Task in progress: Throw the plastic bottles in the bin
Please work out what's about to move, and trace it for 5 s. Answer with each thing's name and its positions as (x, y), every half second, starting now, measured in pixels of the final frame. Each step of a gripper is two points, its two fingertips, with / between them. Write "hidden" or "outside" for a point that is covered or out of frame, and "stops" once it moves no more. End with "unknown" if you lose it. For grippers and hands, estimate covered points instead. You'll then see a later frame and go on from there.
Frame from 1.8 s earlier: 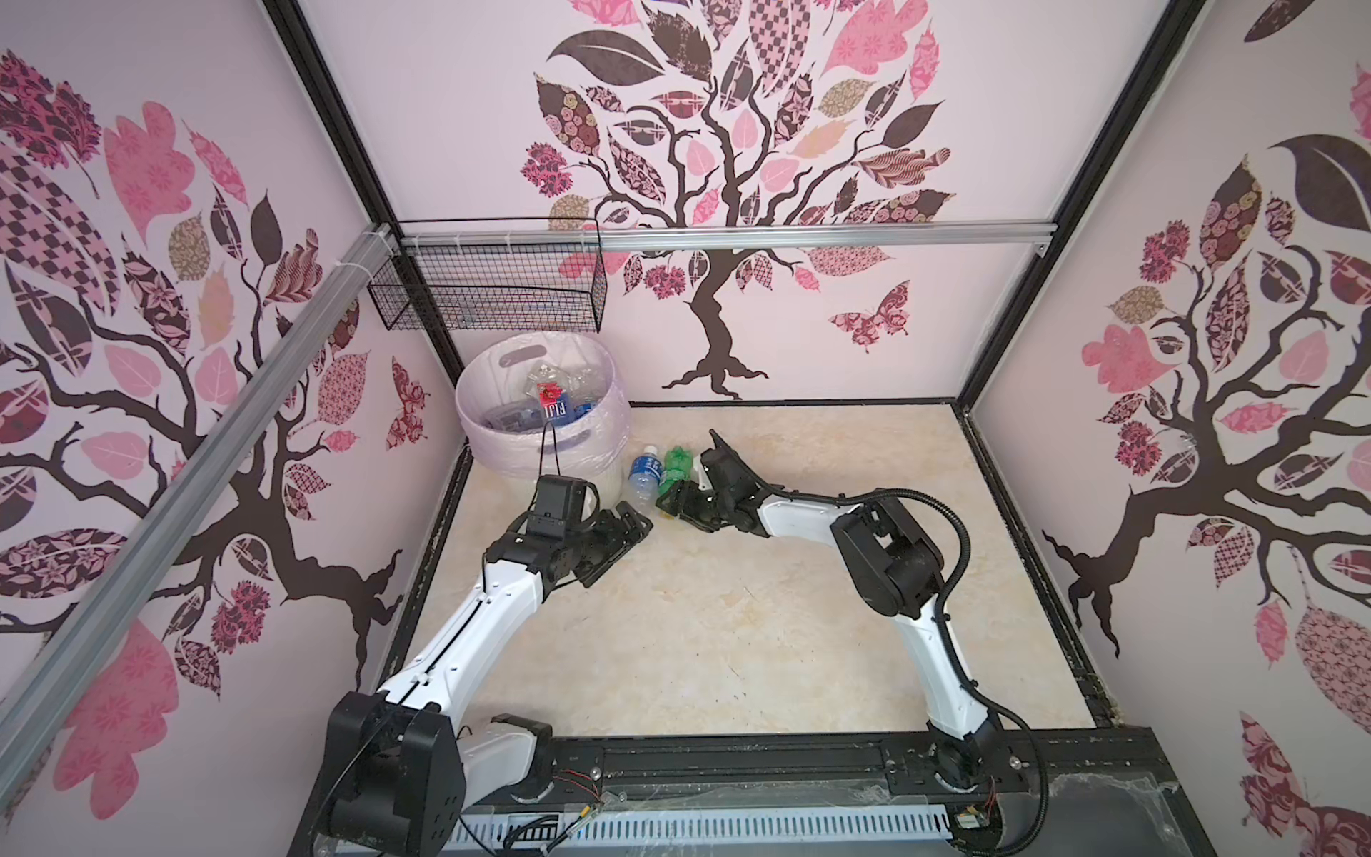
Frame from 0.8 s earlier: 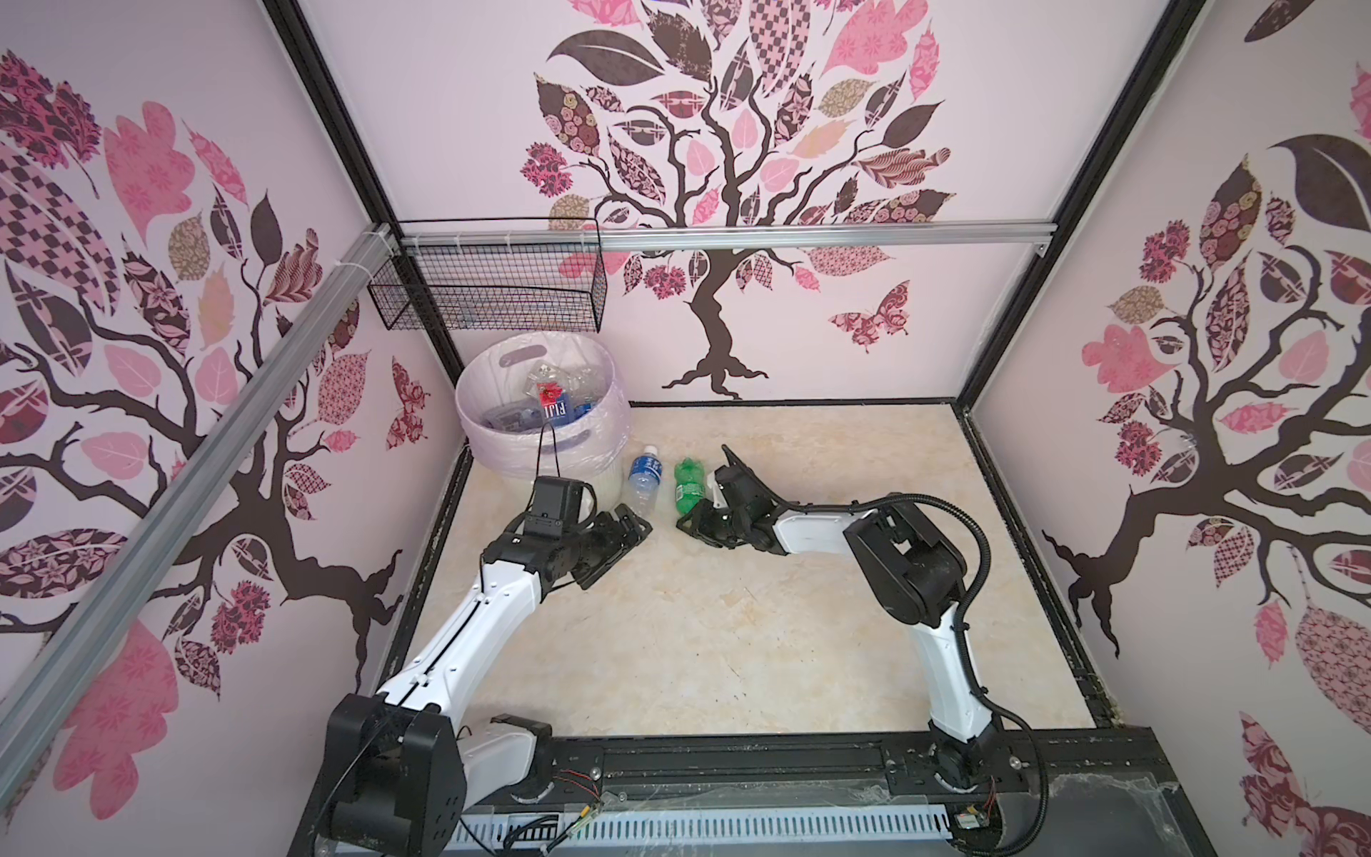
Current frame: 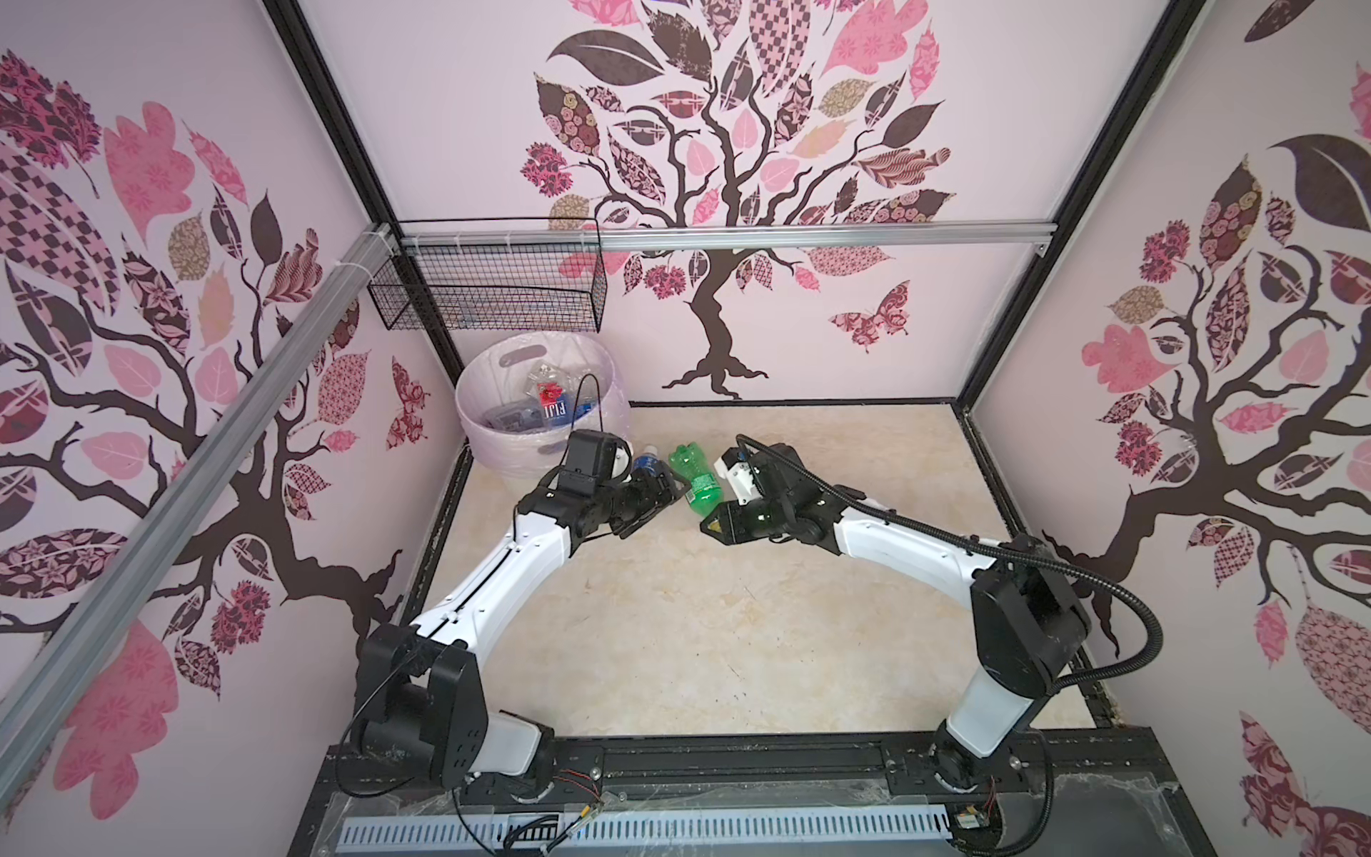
green plastic bottle: (698, 482) (683, 491) (669, 492) (623, 451) (558, 382) (527, 373) (518, 399) stops
robot's left gripper: (653, 511)/(688, 485) (653, 497)/(684, 473) (654, 487)/(676, 467) (609, 453)/(628, 432) (537, 377)/(553, 352) (453, 344)/(467, 298) (484, 341)/(510, 292) (590, 454)/(622, 419) (606, 522)/(638, 490) (593, 528)/(624, 494) (591, 528)/(623, 495)
robot's right gripper: (701, 528)/(712, 526) (684, 538)/(696, 535) (674, 540)/(685, 535) (666, 529)/(699, 511) (674, 509)/(711, 487) (675, 508)/(712, 486) (677, 513)/(713, 494) (686, 493)/(727, 495) (647, 484)/(683, 496) (619, 492)/(653, 504) (636, 507)/(661, 514)

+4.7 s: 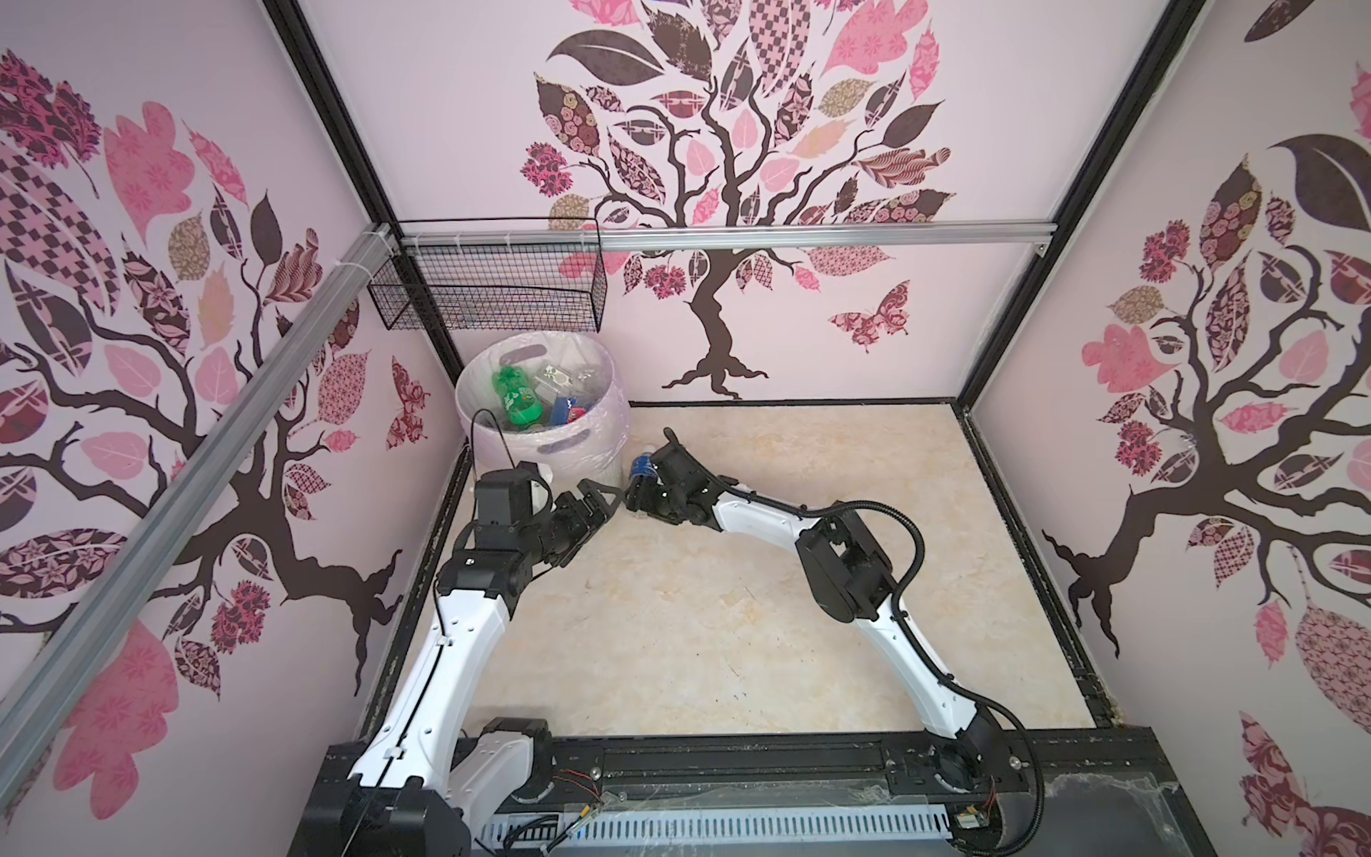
clear bottle with blue label: (643, 480) (664, 497) (685, 488) (688, 493) (678, 502) (673, 503) (628, 462) (576, 413) (546, 382) (540, 371) (548, 371)
robot's left gripper: (591, 528)/(622, 494) (596, 532)/(631, 501) (612, 513)/(650, 484) (644, 505)/(682, 480) (655, 495)/(684, 474) (656, 493)/(678, 475) (633, 480)/(658, 461) (559, 414)/(585, 390) (457, 344)/(476, 311) (481, 350)/(497, 296) (464, 347)/(490, 297)
robot's right gripper: (624, 496)/(651, 506) (651, 523)/(677, 527) (678, 524)/(704, 518) (684, 537)/(707, 527) (677, 539)/(697, 530) (672, 537)/(696, 527) (672, 531)/(704, 515) (677, 476)/(711, 460) (659, 432)/(695, 420) (660, 454)/(696, 445) (658, 466)/(694, 457)

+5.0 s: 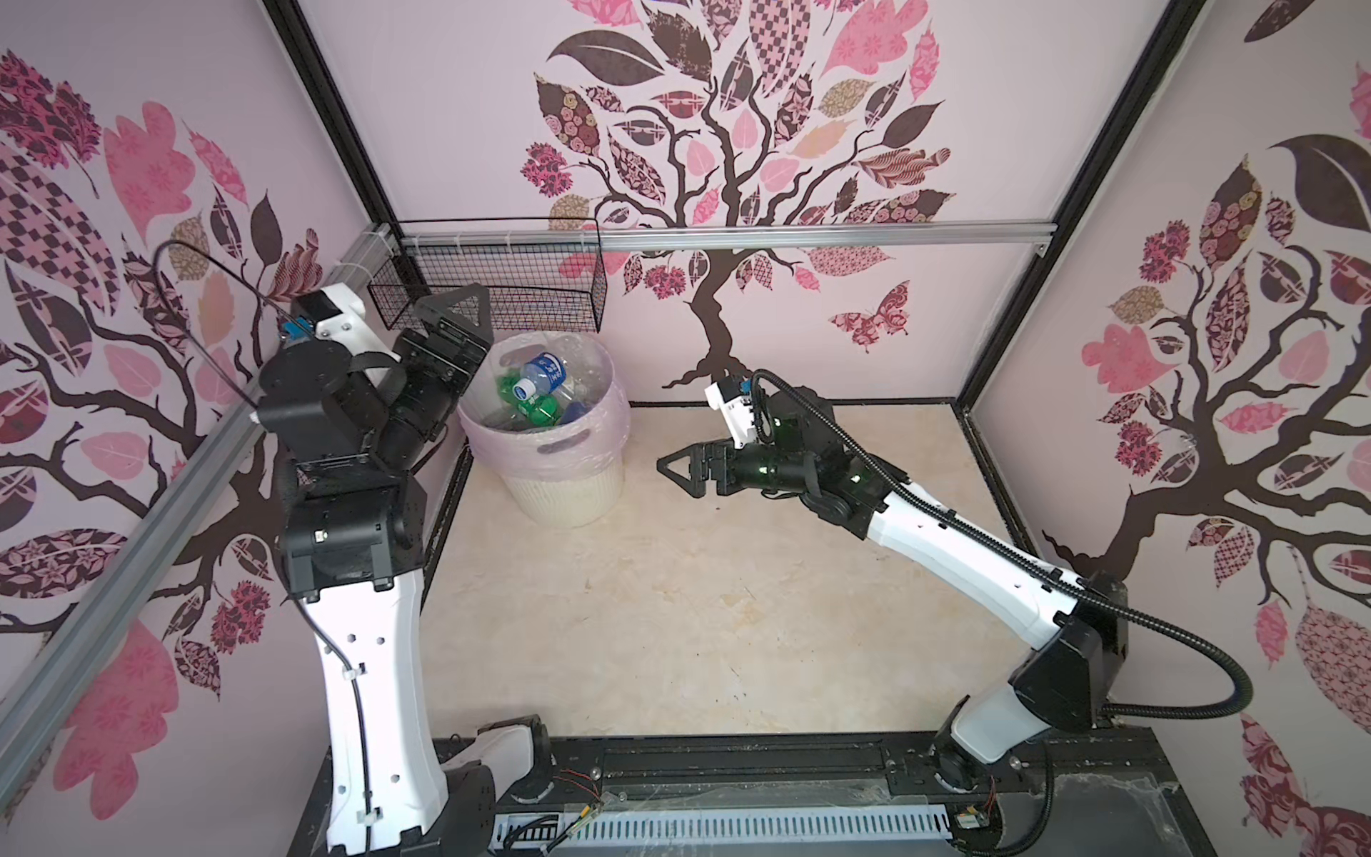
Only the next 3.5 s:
robot's left gripper: (458, 342)/(484, 290) (495, 411)/(533, 376) (462, 506)/(511, 472) (468, 551)/(515, 521) (516, 519)/(566, 508) (529, 515)/(578, 509) stops
robot's right gripper: (658, 466)/(693, 457) (707, 468)/(750, 464) (829, 469)/(881, 483) (884, 512)/(939, 531) (896, 510)/(951, 530) (903, 514)/(959, 536) (900, 518)/(957, 535) (893, 508)/(946, 520)

